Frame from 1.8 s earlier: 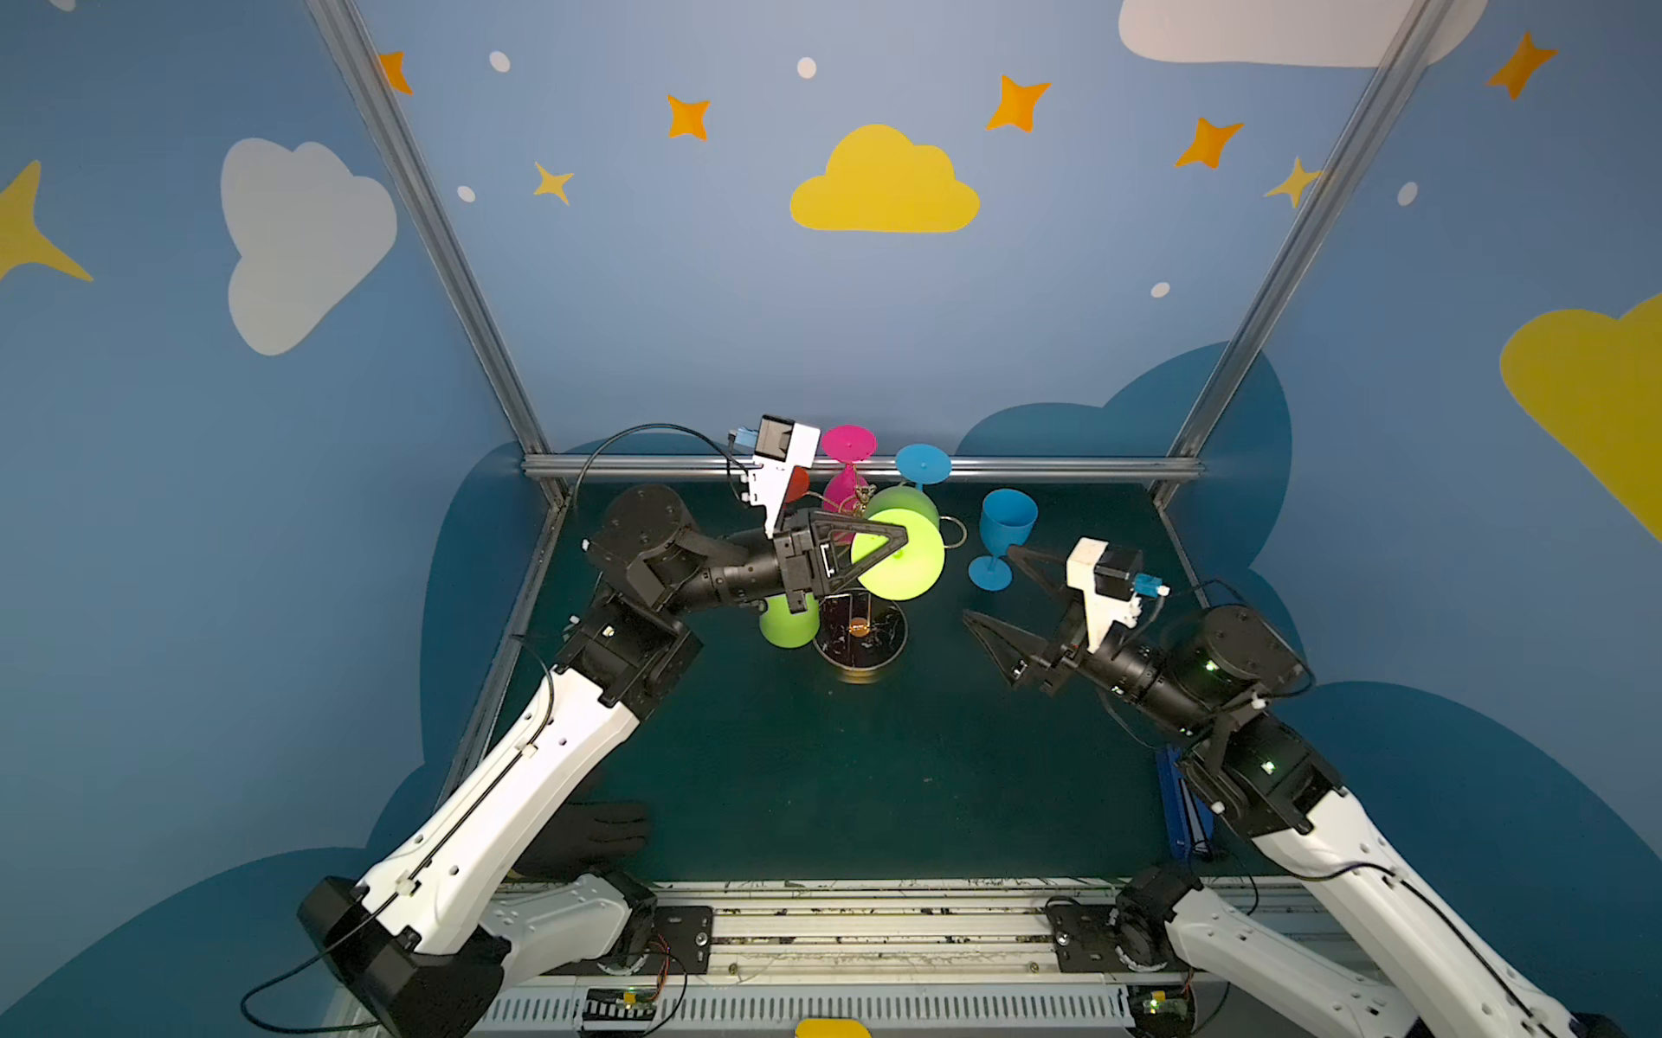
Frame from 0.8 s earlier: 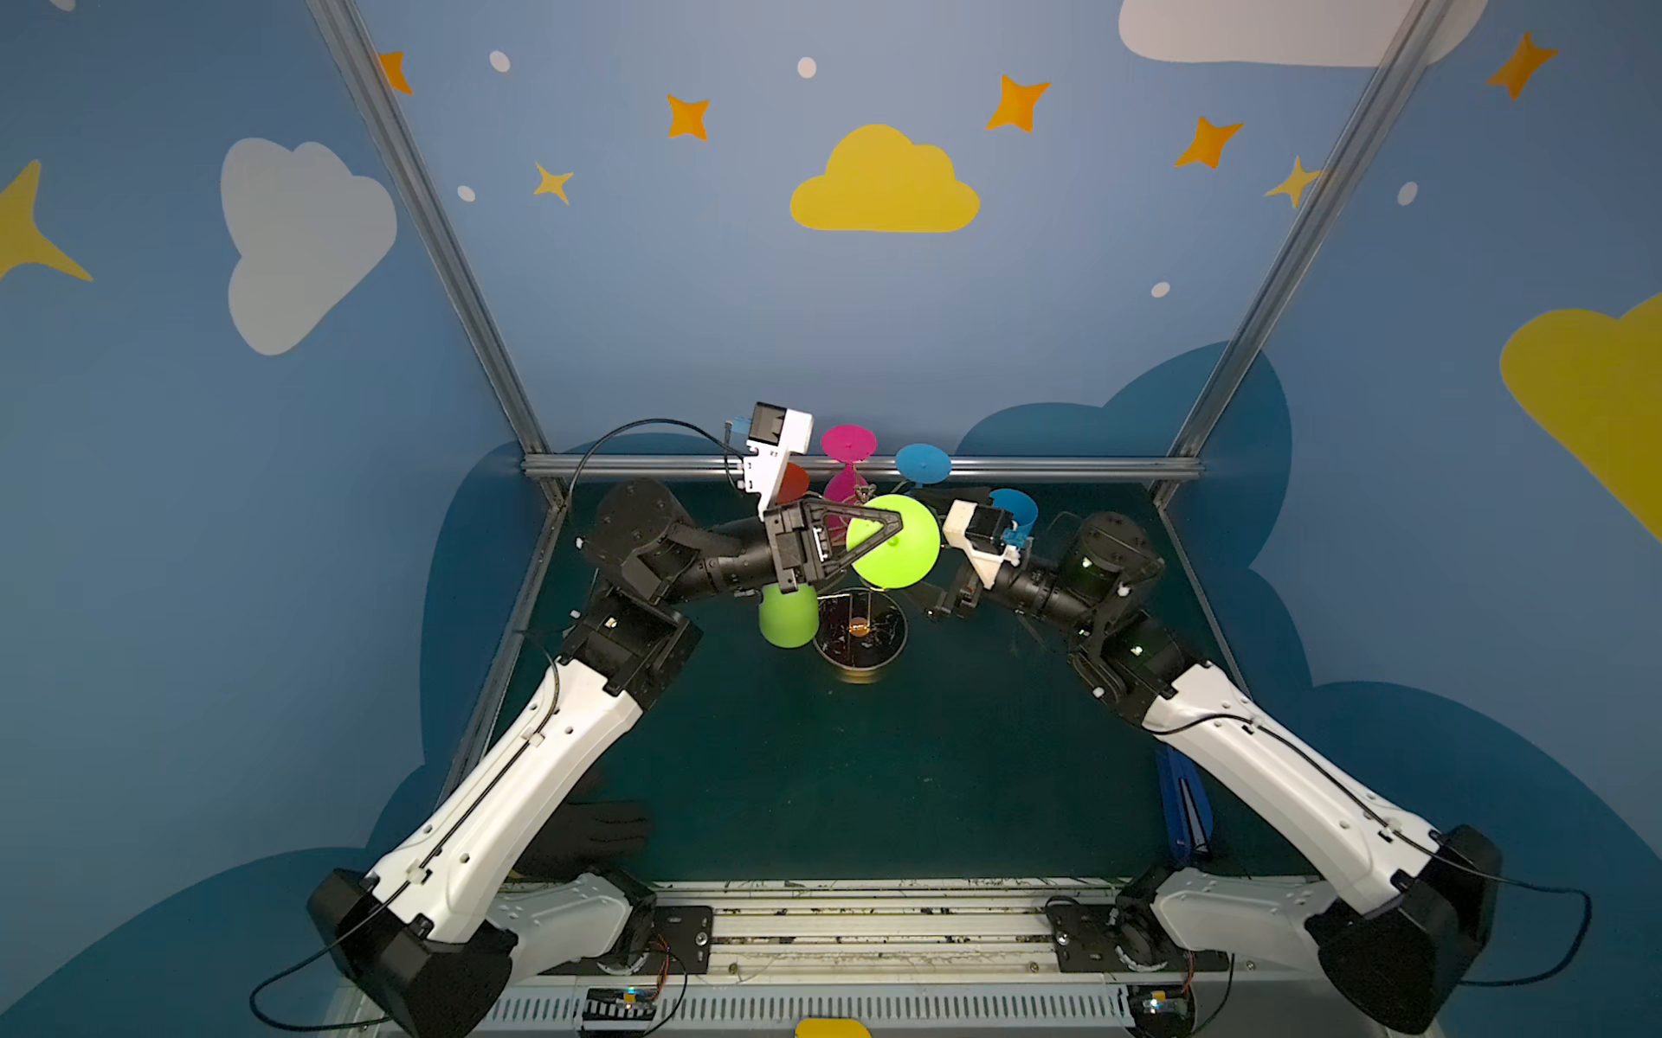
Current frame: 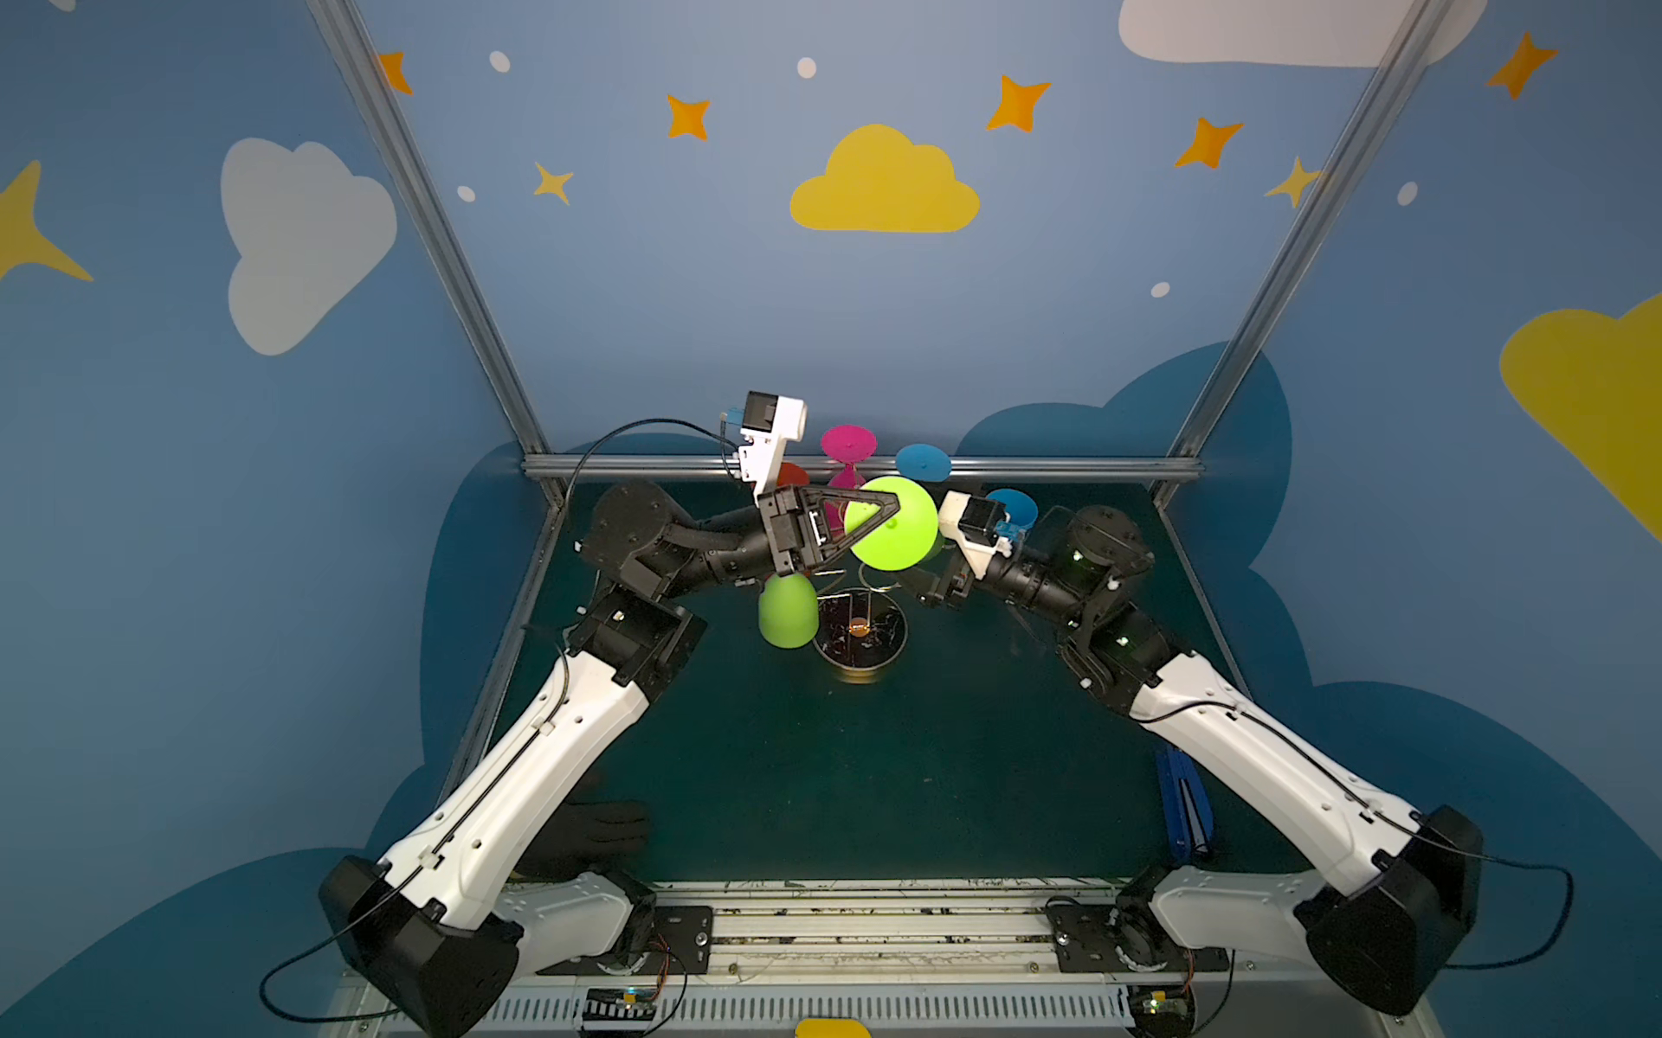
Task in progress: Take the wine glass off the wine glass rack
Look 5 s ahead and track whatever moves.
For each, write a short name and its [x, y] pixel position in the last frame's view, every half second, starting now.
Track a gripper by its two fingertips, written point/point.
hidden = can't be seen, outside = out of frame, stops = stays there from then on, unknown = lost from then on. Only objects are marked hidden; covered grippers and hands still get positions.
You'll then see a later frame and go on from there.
green plastic wine glass: [891, 524] [911, 522] [961, 550] [948, 592] [916, 607] [909, 604] [912, 595] [916, 583] [914, 572] [919, 583] [931, 581]
left gripper: [898, 498]/[898, 506] [893, 516]/[893, 527] [841, 516]/[875, 553] [854, 507]/[883, 562] [866, 516]/[882, 571] [876, 531]/[876, 554] [858, 523]/[861, 533] [836, 520]/[841, 528] [826, 517]/[832, 524] [833, 529]/[838, 536] [809, 512]/[858, 549]
right gripper: [870, 571]/[909, 519] [875, 563]/[917, 527] [927, 592]/[961, 550] [921, 634]/[952, 592] [899, 656]/[929, 609] [889, 651]/[925, 607] [905, 641]/[944, 591] [948, 621]/[992, 563] [994, 608]/[1038, 563] [975, 605]/[988, 587] [988, 600]/[999, 582]

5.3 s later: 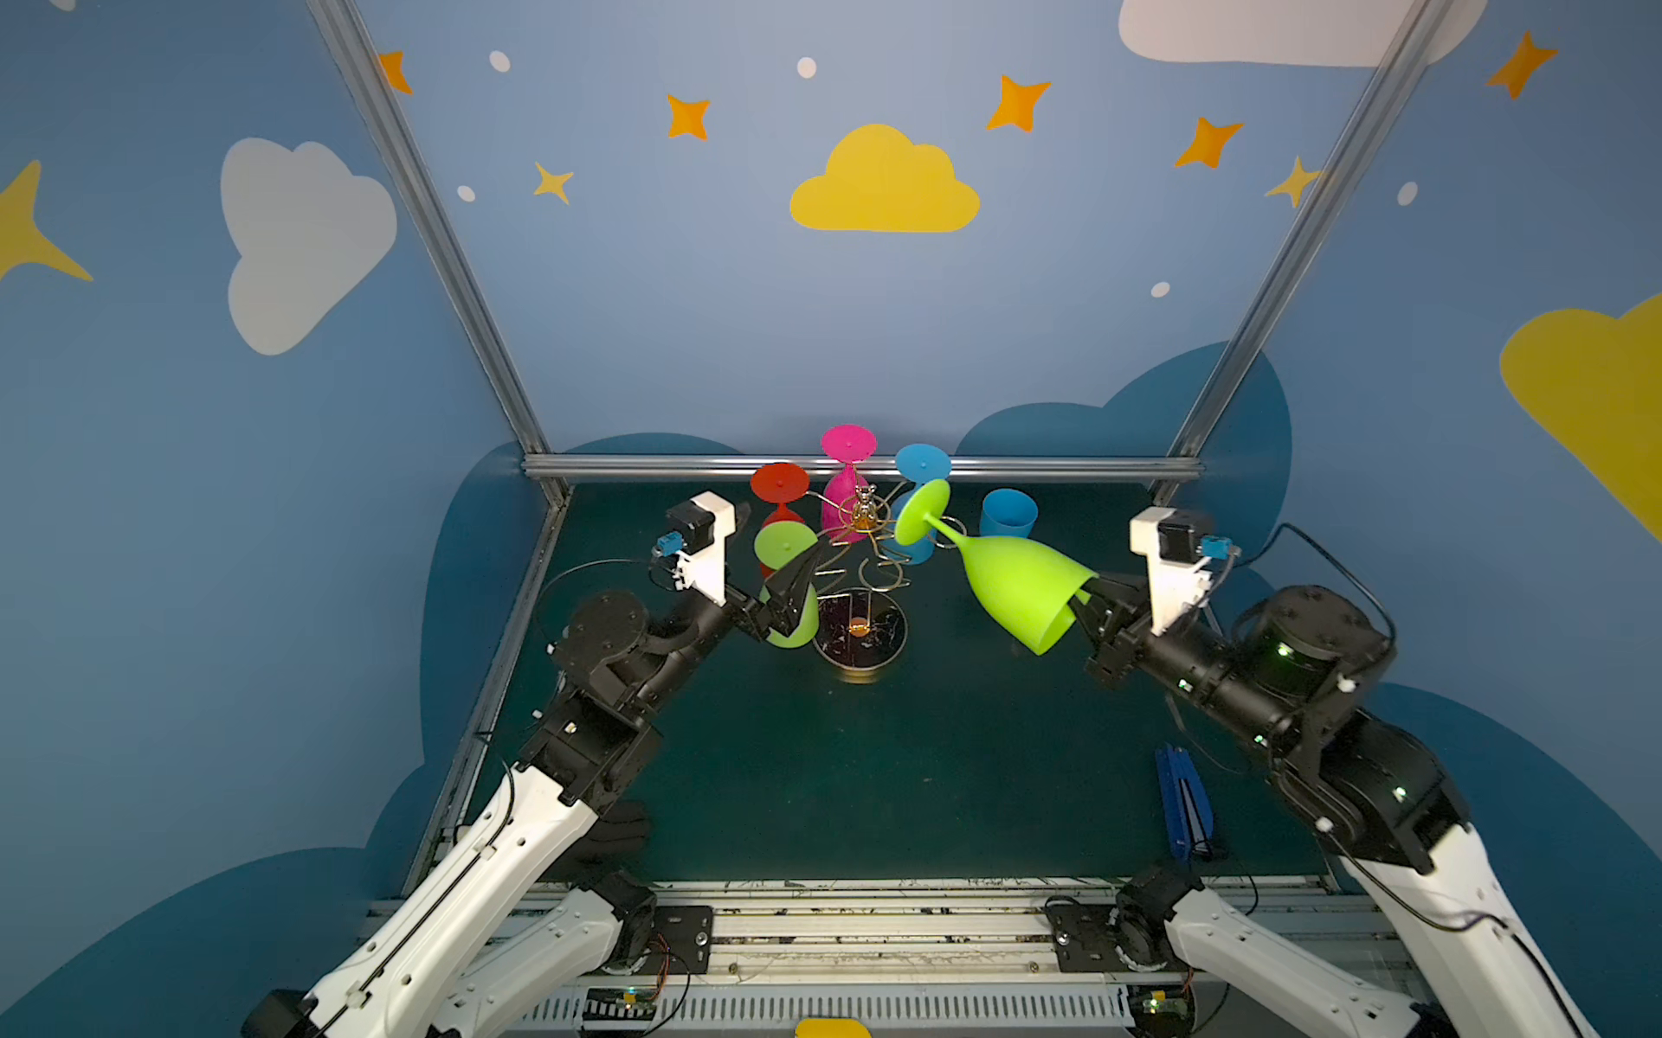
green plastic wine glass: [1008, 573] [1028, 585] [1048, 597] [1065, 592] [1067, 572] [1062, 566] [1066, 557] stops
left gripper: [756, 509]/[831, 542] [696, 523]/[773, 540] [636, 537]/[715, 538] [598, 544]/[677, 536] [594, 541]/[672, 534] [591, 539]/[669, 531] [587, 537]/[665, 530] [582, 537]/[660, 531] [577, 537]/[654, 532] [574, 544]/[652, 536] [617, 567]/[685, 555]
right gripper: [1067, 602]/[1078, 586] [1069, 599]/[1078, 585] [1071, 596]/[1078, 584] [1078, 582]/[1083, 571] [1078, 560]/[1084, 551] [1070, 551]/[1078, 543] [1079, 538]/[1089, 529] [1087, 521]/[1106, 507] [1096, 503]/[1122, 485] [1059, 564]/[1066, 541] [1038, 598]/[1044, 578]

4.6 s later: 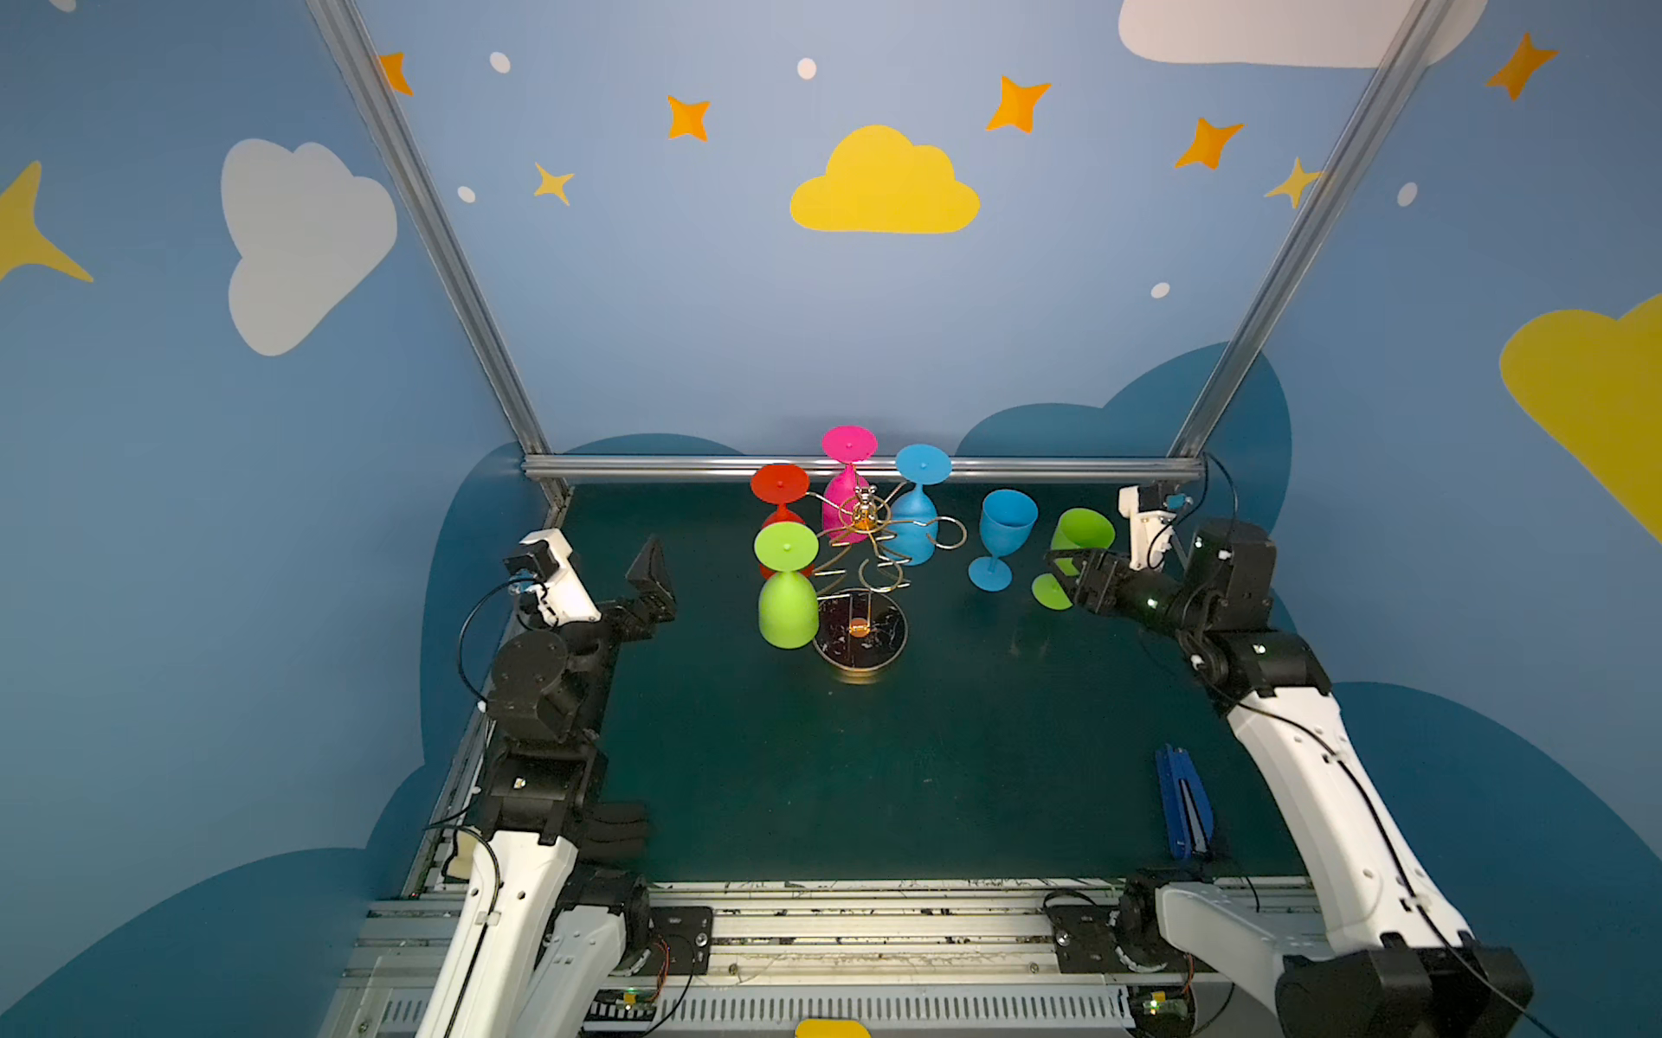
left gripper: [574, 545]/[652, 537] [628, 573]/[693, 559] [680, 573]/[734, 565] [715, 554]/[759, 553] [735, 542]/[769, 545] [776, 540]/[776, 548] [779, 545]/[779, 550] [775, 543]/[775, 550] stops
right gripper: [1052, 576]/[1054, 553] [1035, 604]/[1041, 584] [1024, 615]/[1032, 600] stops

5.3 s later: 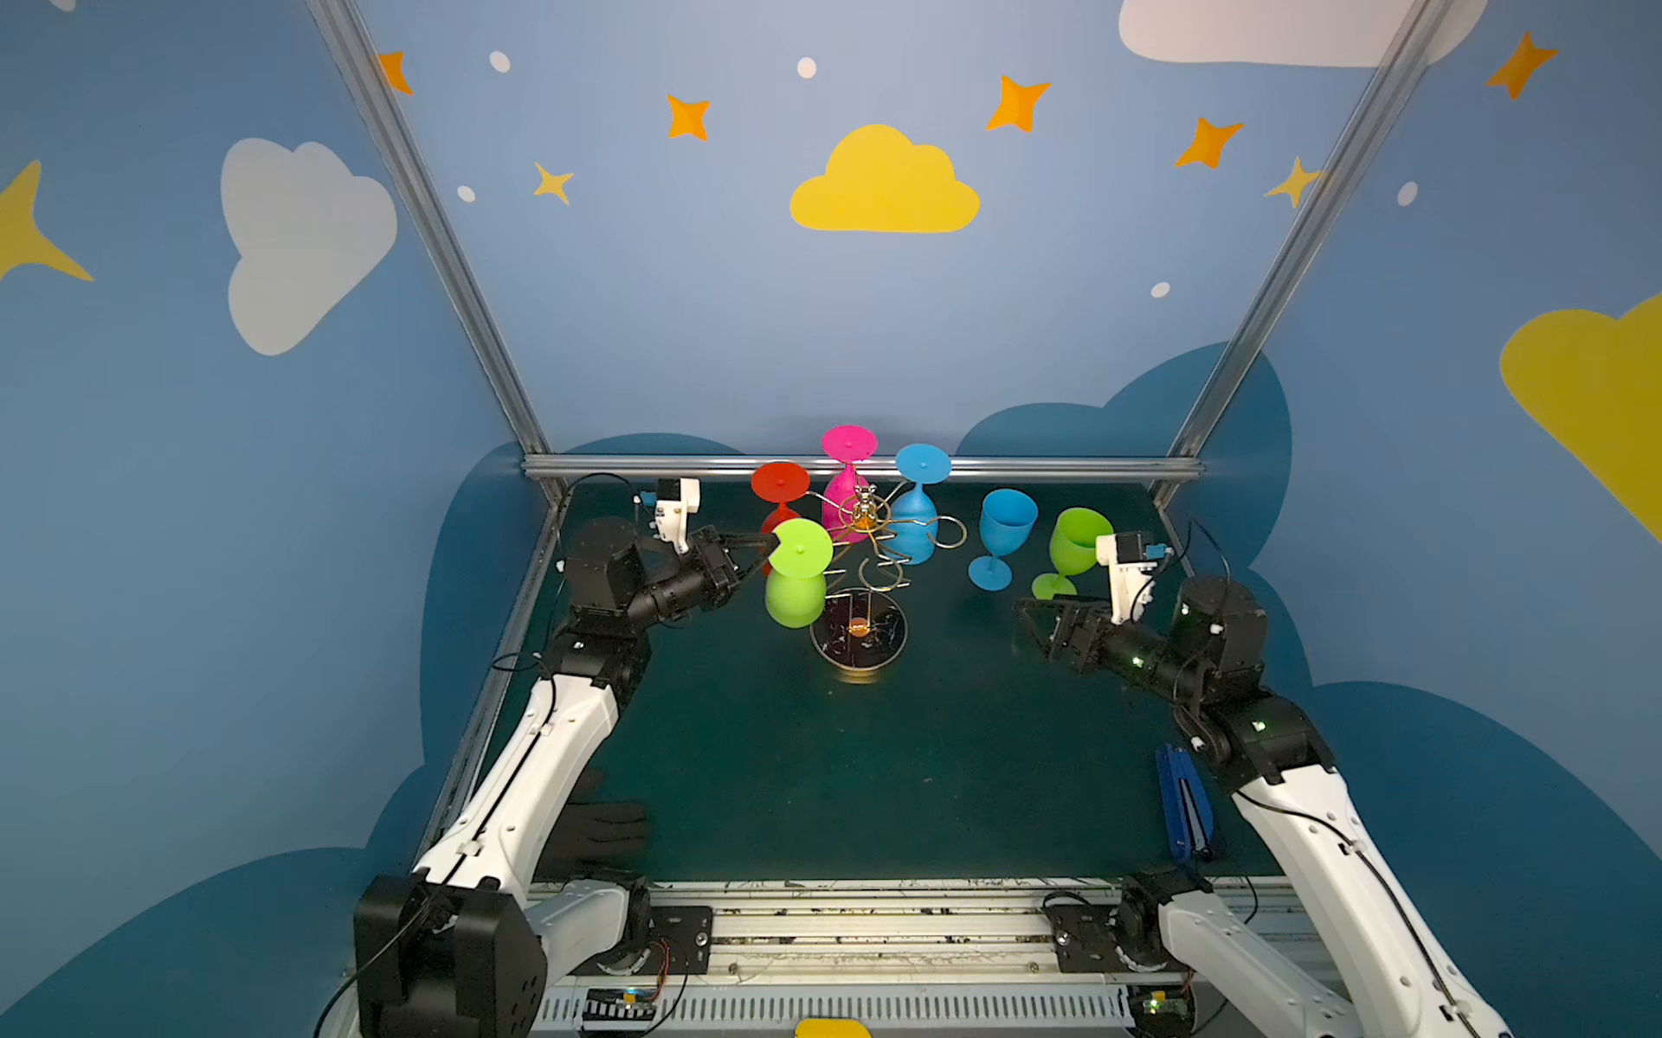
green plastic wine glass: [797, 576] [797, 561] [795, 553] [795, 553] [795, 548] [787, 545] [756, 551] [725, 544] [694, 514] [737, 521] [794, 544]
left gripper: [776, 535]/[779, 542] [784, 522]/[787, 529] [789, 516]/[792, 524] [792, 514]/[795, 522] [789, 509]/[792, 516] [782, 506]/[784, 514] [744, 519]/[747, 527] [702, 516]/[704, 524] [651, 490]/[654, 498] [686, 494]/[687, 502] [743, 512]/[743, 520]
right gripper: [1018, 618]/[1023, 602] [1018, 618]/[1023, 602] [1018, 620]/[1023, 605] [1018, 620]/[1023, 605] [1018, 620]/[1023, 605] [1021, 623]/[1026, 605] [1022, 624]/[1027, 606] [1019, 622]/[1026, 603] [1009, 614]/[1019, 591] [963, 623]/[976, 575] [895, 625]/[915, 559]

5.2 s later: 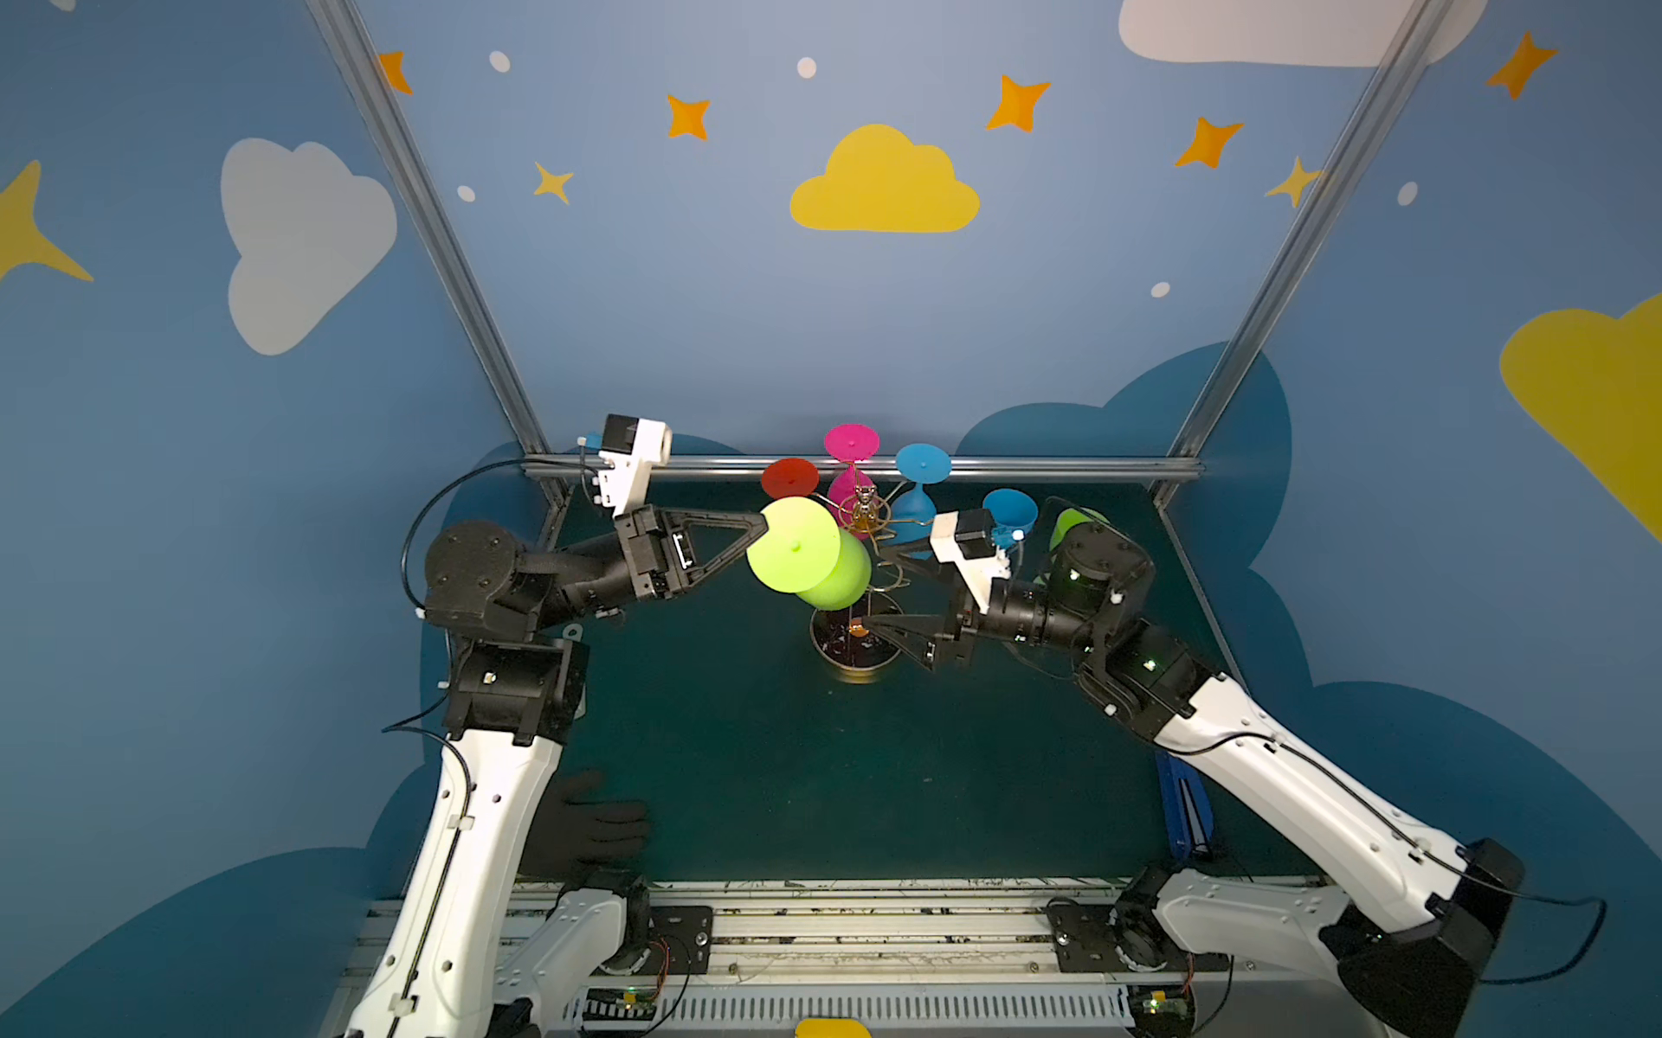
green plastic wine glass: [815, 555] [834, 563] [842, 554] [844, 549] [846, 545] [868, 562] [893, 581] [948, 584] [924, 588] [904, 596] [896, 596]
left gripper: [766, 522]/[766, 529] [787, 522]/[787, 529] [802, 519]/[802, 527] [809, 513]/[809, 521] [813, 504]/[813, 512] [801, 493]/[804, 504] [787, 480]/[795, 496] [815, 511]/[847, 561] [837, 523]/[851, 566] [850, 529]/[855, 547] [837, 532]/[841, 540]
right gripper: [865, 623]/[888, 553] [852, 610]/[878, 532] [830, 605]/[863, 543] [817, 596]/[857, 547] [818, 594]/[862, 548] [842, 611]/[881, 567] [870, 631]/[904, 589] [930, 636]/[963, 597] [908, 635]/[942, 596] [886, 637]/[922, 600] [908, 622]/[942, 583]

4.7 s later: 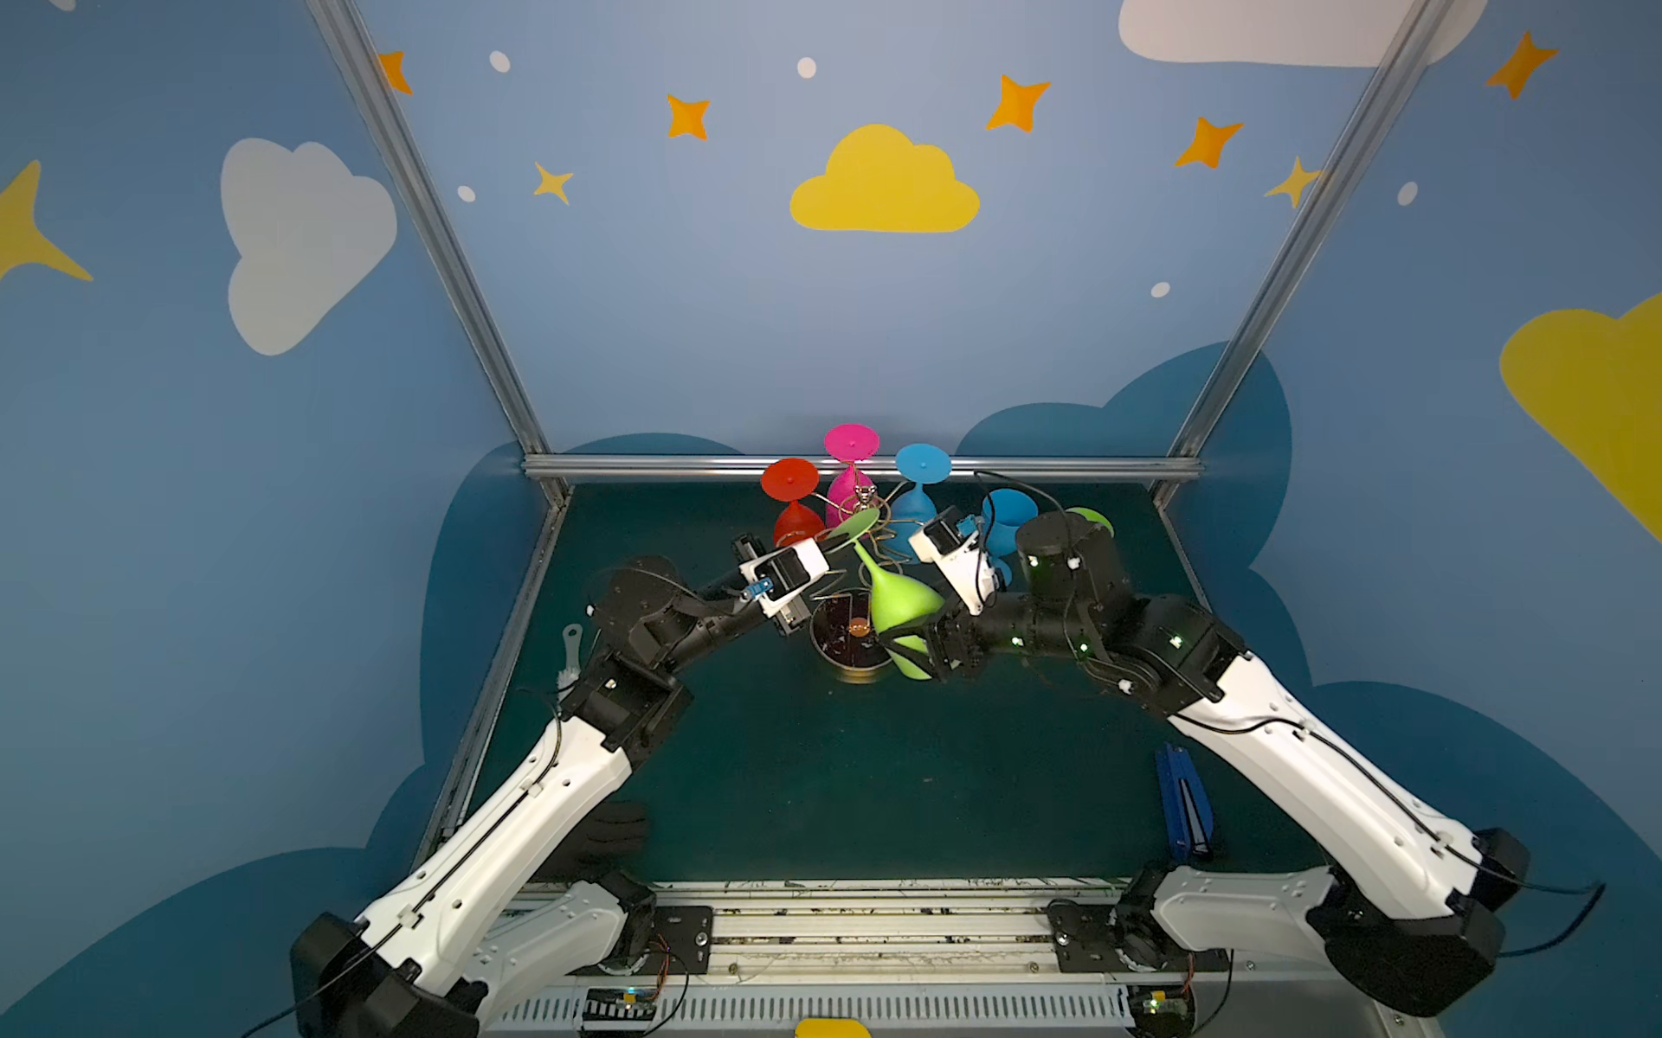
green plastic wine glass: [896, 599] [896, 594] [889, 581] [884, 574] [902, 571] [952, 558] [1078, 623] [1083, 651] [1105, 631] [1140, 602] [1137, 594]
left gripper: [854, 532]/[857, 540] [826, 532]/[830, 540] [805, 524]/[810, 531] [799, 518]/[804, 526] [787, 512]/[812, 532] [756, 494]/[819, 538] [680, 494]/[757, 512] [613, 494]/[689, 496] [594, 497]/[669, 494] stops
right gripper: [878, 638]/[914, 602] [927, 612]/[960, 570] [962, 601]/[993, 558] [952, 603]/[973, 574] [959, 597]/[971, 580] [1014, 590]/[1026, 575] [1127, 652]/[1140, 641] [1105, 652]/[1111, 640] [1116, 623]/[1123, 612] [1145, 592]/[1153, 581] [1148, 576]/[1156, 568]

